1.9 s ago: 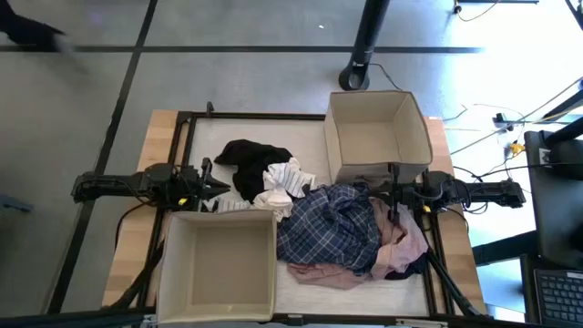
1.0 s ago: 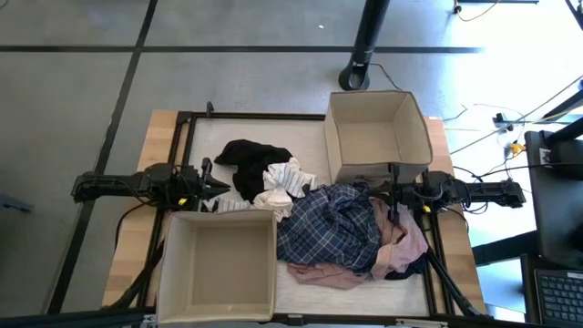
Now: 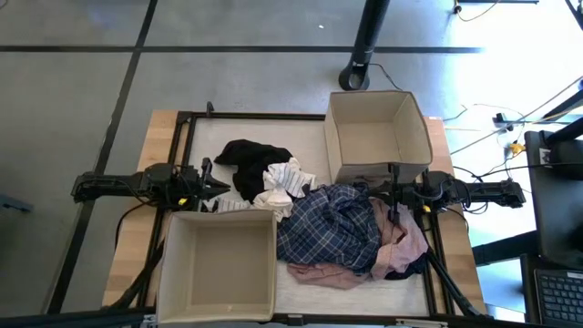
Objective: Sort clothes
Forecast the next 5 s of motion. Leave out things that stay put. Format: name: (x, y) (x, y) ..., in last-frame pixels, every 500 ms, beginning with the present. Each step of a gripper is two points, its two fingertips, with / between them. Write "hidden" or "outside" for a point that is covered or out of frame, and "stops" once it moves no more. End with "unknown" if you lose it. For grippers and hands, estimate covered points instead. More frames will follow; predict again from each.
robot's left gripper: (229, 189)/(229, 191) (229, 189)/(229, 191) (229, 189)/(229, 191) (224, 183)/(224, 185) (214, 171)/(214, 173) (224, 168)/(224, 170) stops
robot's right gripper: (365, 194)/(365, 194) (365, 194)/(365, 194) (365, 193)/(365, 192) (367, 190)/(367, 190) (376, 185)/(376, 184) (370, 175)/(370, 174) (338, 169)/(337, 163) (340, 197)/(328, 178) (345, 221)/(329, 205) (336, 218)/(318, 207) (335, 221)/(318, 212)

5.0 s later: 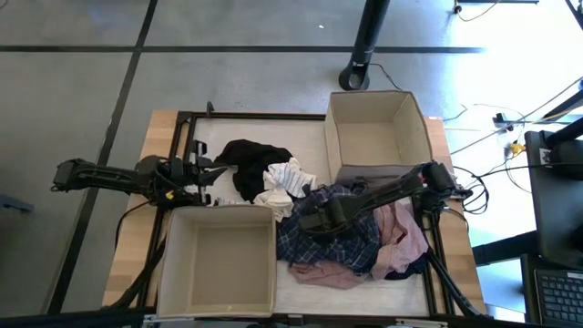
blue plaid shirt: (330, 228) (330, 227) (336, 216) (348, 184) (359, 152) (371, 119) (365, 148) (358, 176) (357, 181) stops
robot's right gripper: (335, 221)/(318, 212) (327, 213)/(326, 212) (334, 177)/(334, 177) (366, 113)/(366, 113) (416, 23)/(416, 23) (422, 12)/(422, 12) (395, 68)/(395, 67) (375, 121)/(374, 121) (373, 136)/(373, 133) (377, 127)/(378, 112) (358, 166)/(352, 151)

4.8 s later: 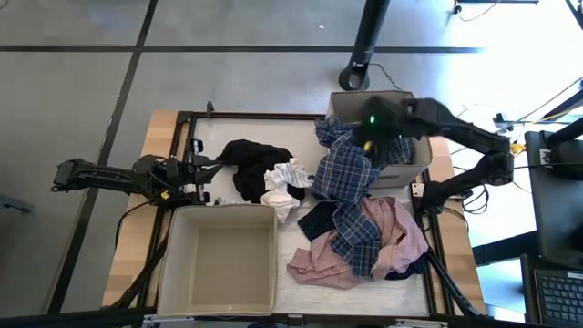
blue plaid shirt: (357, 181) (357, 181) (357, 181) (359, 171) (361, 158) (371, 162) (379, 167) (377, 175) (375, 179) stops
robot's right gripper: (361, 148)/(358, 132) (354, 170)/(349, 154) (354, 166)/(352, 160) (353, 147)/(353, 147) (395, 78)/(395, 77) (450, 39)/(450, 38) (405, 82)/(405, 81) (377, 118)/(377, 117) (378, 126)/(377, 119) (376, 134)/(375, 118) (379, 201)/(372, 186)

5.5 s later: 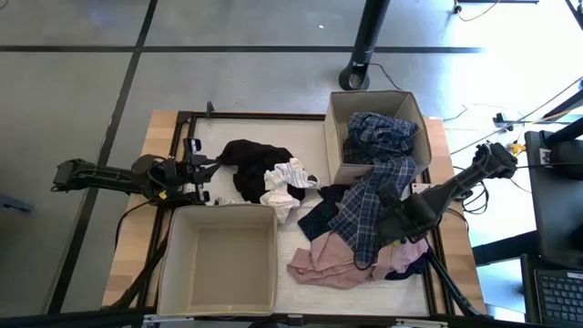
blue plaid shirt: (375, 179) (374, 179) (374, 178) (369, 161) (372, 151) (376, 144) (379, 140) (379, 140) (379, 140) (377, 143) (374, 147)
pink garment: (364, 247) (363, 247) (363, 246) (348, 233) (345, 222) (346, 212) (347, 207) (347, 207) (344, 208) (340, 211) (336, 215)
robot's right gripper: (397, 216)/(388, 204) (378, 205)/(371, 196) (375, 199)/(374, 198) (374, 161)/(374, 160) (403, 109)/(403, 108) (406, 106)/(407, 104) (398, 126)/(402, 112) (385, 163)/(385, 146) (386, 182)/(385, 166) (372, 177)/(369, 163) (367, 164)/(367, 162)

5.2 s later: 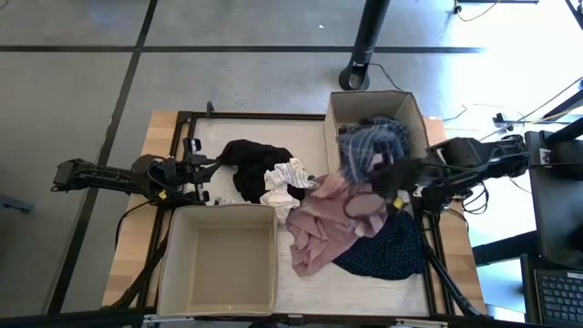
blue plaid shirt: (373, 149) (364, 161) (363, 161) (362, 162) (362, 162) (366, 150) (374, 130) (373, 132) (373, 138) stops
pink garment: (334, 216) (328, 232) (329, 231) (331, 231) (332, 231) (333, 227) stops
robot's right gripper: (360, 181)/(360, 181) (341, 220)/(341, 219) (344, 221)/(339, 212) (354, 208)/(347, 193) (360, 179)/(355, 165) (351, 152)/(351, 151) (410, 86)/(411, 85) (396, 101)/(396, 100) (384, 117)/(385, 111) (379, 142)/(382, 124) (376, 196)/(372, 179)

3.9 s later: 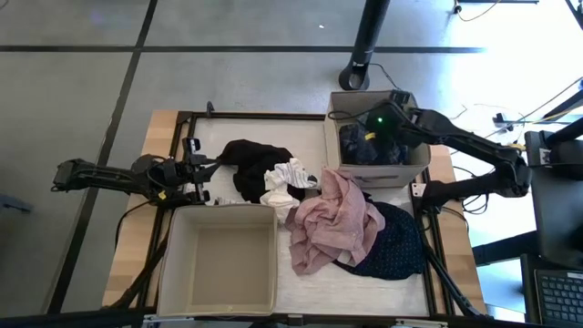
pink garment: (333, 223) (333, 223) (333, 223) (332, 223) (327, 224) (322, 224) stops
navy polka-dot garment: (376, 240) (376, 240) (376, 240) (376, 240) (378, 239) (380, 238) (380, 238) (380, 238) (380, 238) (379, 236) (375, 222)
robot's right gripper: (384, 115)/(385, 112) (385, 129)/(389, 112) (373, 188)/(369, 171) (366, 217)/(361, 202) (330, 217)/(326, 202) (371, 231)/(366, 214) (381, 243)/(379, 227) (375, 232)/(376, 217) (375, 228)/(375, 224) (374, 234)/(374, 233) (372, 208)/(372, 206)

